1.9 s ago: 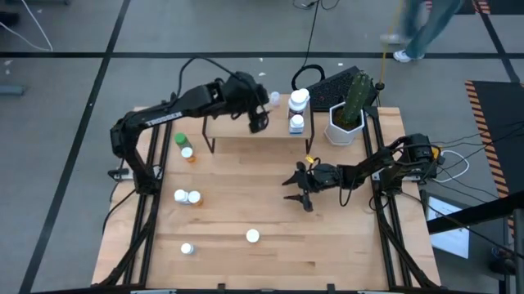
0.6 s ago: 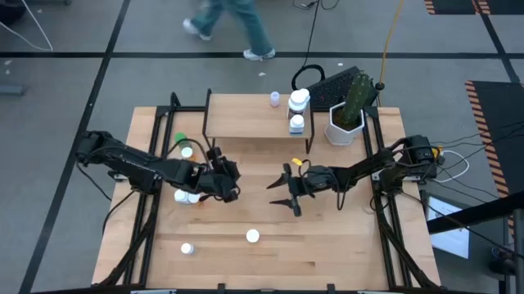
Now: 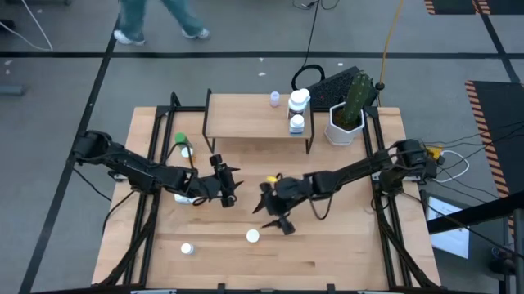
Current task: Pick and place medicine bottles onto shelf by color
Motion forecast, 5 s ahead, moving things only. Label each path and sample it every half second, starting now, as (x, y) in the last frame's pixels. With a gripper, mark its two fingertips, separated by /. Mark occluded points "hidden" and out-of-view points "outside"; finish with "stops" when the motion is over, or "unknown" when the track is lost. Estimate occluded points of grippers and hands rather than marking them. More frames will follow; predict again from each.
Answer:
large orange pill bottle with white cap: (253, 236) (252, 235) (251, 235) (251, 233) (254, 165) (264, 110) stops
robot's left gripper: (240, 169)/(244, 180) (242, 161)/(245, 172) (243, 159)/(246, 170) (240, 157)/(244, 168) (226, 148)/(232, 158) stops
robot's right gripper: (260, 227)/(254, 213) (258, 243)/(247, 228) (256, 246)/(245, 233) (253, 239)/(247, 231) (250, 170)/(251, 158) (259, 112)/(267, 104) stops

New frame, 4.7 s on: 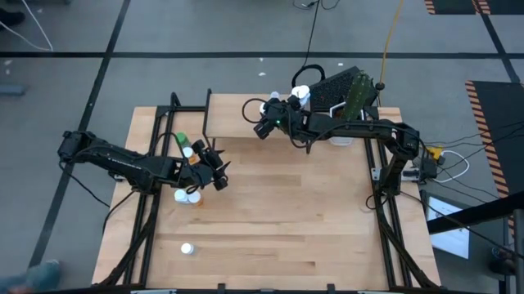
large orange pill bottle with white cap: (266, 112) (267, 112) (267, 113) (268, 113) (269, 114) (270, 113) (273, 109) (277, 105) stops
robot's left gripper: (225, 151)/(231, 161) (225, 151)/(230, 161) (225, 151)/(230, 161) (224, 151)/(230, 161) (224, 151)/(230, 161) (224, 152)/(230, 162) (224, 153)/(229, 162) (223, 153)/(228, 163) (222, 153)/(228, 163) (221, 151)/(227, 160) (202, 146)/(209, 155)
robot's right gripper: (262, 112)/(270, 106) (262, 113)/(271, 106) (262, 114)/(272, 106) (258, 116)/(267, 106) (253, 141)/(255, 133) (263, 121)/(263, 120) (267, 113)/(268, 112) (270, 107)/(271, 106) (270, 105)/(270, 104) (246, 144)/(247, 142) (216, 188)/(217, 174)

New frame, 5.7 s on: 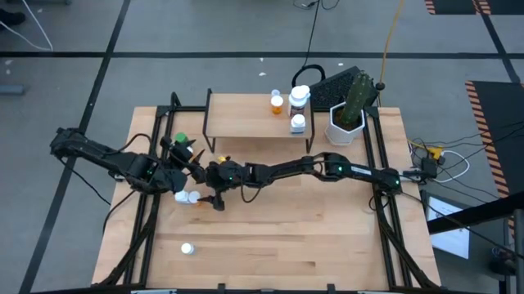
orange pill bottle with white cap: (196, 198) (196, 198) (196, 198) (196, 198) (207, 194) (226, 188) (230, 189) (230, 188) (237, 183) (266, 136) (270, 129)
robot's right gripper: (197, 200)/(196, 184) (196, 204)/(194, 188) (195, 204)/(193, 189) (196, 201)/(195, 193) (207, 202)/(205, 194) (228, 194)/(228, 183) (228, 196)/(229, 182) (225, 194)/(225, 181) (233, 187)/(235, 177) (260, 137)/(269, 129) (267, 121)/(276, 115)

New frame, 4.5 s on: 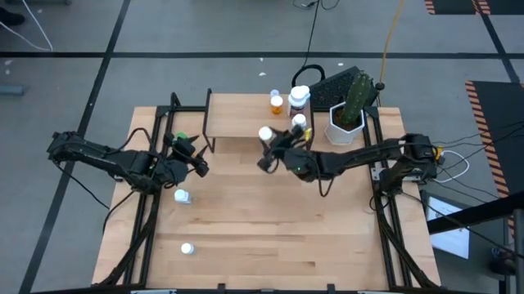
orange pill bottle with white cap: (266, 136) (270, 129) (273, 122) stops
robot's left gripper: (200, 136)/(209, 144) (199, 136)/(208, 144) (199, 136)/(208, 144) (199, 136)/(208, 144) (203, 142)/(211, 150) (196, 151)/(204, 158) (194, 153)/(202, 161) (197, 152)/(205, 161) (201, 153)/(208, 162) (201, 154)/(208, 163) (208, 156)/(215, 166)
robot's right gripper: (260, 137)/(269, 129) (267, 121)/(276, 115) (268, 121)/(278, 115) (266, 122)/(278, 113) (240, 159)/(246, 145) (200, 198)/(200, 182) (192, 204)/(192, 186) (192, 199)/(193, 181) stops

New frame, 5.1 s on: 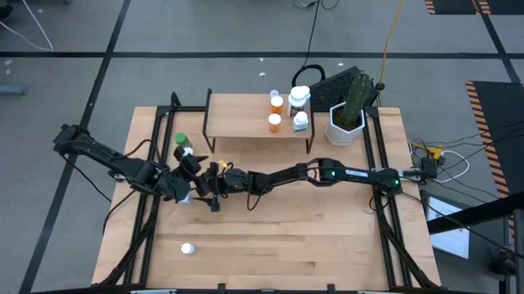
robot's left gripper: (209, 156)/(216, 166) (210, 158)/(217, 168) (212, 163)/(217, 174) (207, 169)/(212, 179) (212, 175)/(217, 185) (213, 176)/(217, 186) (217, 179)/(221, 190) (226, 179)/(230, 189) (213, 180)/(216, 192) (207, 183)/(211, 200) (205, 185)/(208, 203)
robot's right gripper: (192, 198)/(193, 180) (192, 202)/(192, 184) (196, 203)/(196, 185) (209, 191)/(210, 173) (216, 184)/(218, 166) (220, 178)/(220, 160) (229, 186)/(228, 168) (256, 187)/(255, 169) (259, 191)/(256, 173) (259, 193)/(256, 176) (259, 195)/(256, 178)

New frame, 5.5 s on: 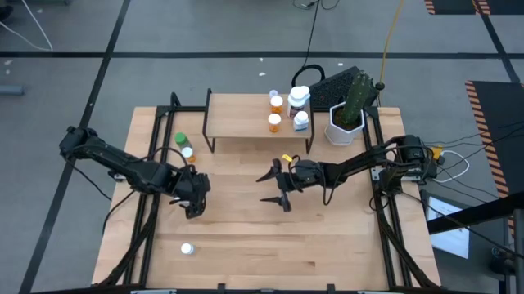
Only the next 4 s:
white medicine bottle: (183, 197) (183, 197) hidden hidden hidden hidden hidden (225, 166) (239, 141)
robot's left gripper: (203, 185)/(206, 203) (190, 182)/(193, 200) (184, 185)/(186, 202) (182, 193)/(183, 202) (184, 188)/(186, 196) (185, 180)/(189, 188) (197, 179)/(200, 187) (212, 166)/(215, 174) (236, 135)/(238, 144)
robot's right gripper: (259, 200)/(256, 182) (259, 200)/(256, 182) (259, 202)/(256, 184) (259, 202)/(256, 184) (259, 203)/(256, 185) (259, 201)/(256, 184) (259, 200)/(256, 183) (270, 199)/(268, 182) (279, 202)/(278, 186)

